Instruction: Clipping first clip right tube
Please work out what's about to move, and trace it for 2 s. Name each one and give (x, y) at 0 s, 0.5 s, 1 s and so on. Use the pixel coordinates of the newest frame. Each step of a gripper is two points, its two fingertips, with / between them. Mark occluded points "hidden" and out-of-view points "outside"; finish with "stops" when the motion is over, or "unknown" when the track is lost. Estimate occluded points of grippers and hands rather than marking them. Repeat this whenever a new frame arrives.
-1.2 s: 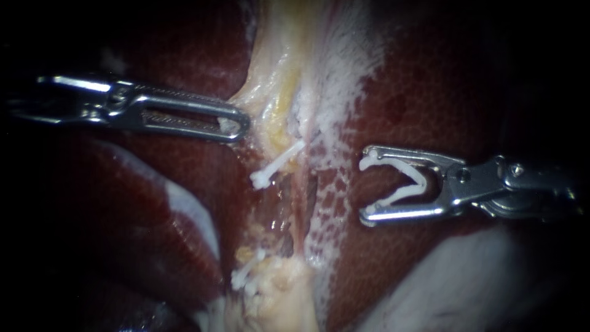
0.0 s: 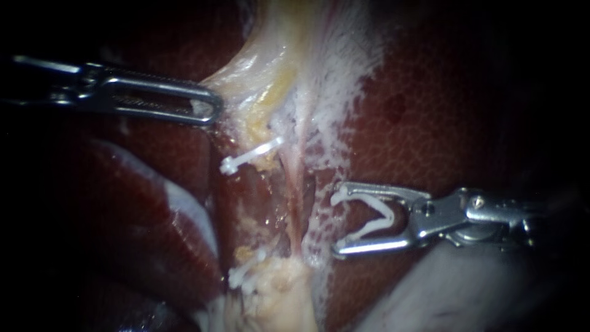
white surgical clip: (364, 219) (327, 232) (301, 246) (286, 258) (283, 256)
pale gallbladder tissue: (266, 78) (256, 73) stops
left gripper: (221, 101)/(218, 113) (201, 86)/(197, 98) stops
right gripper: (338, 187)/(334, 252) (303, 203)/(297, 262) (281, 217)/(270, 277) (268, 233)/(255, 289) (261, 243)/(252, 275)

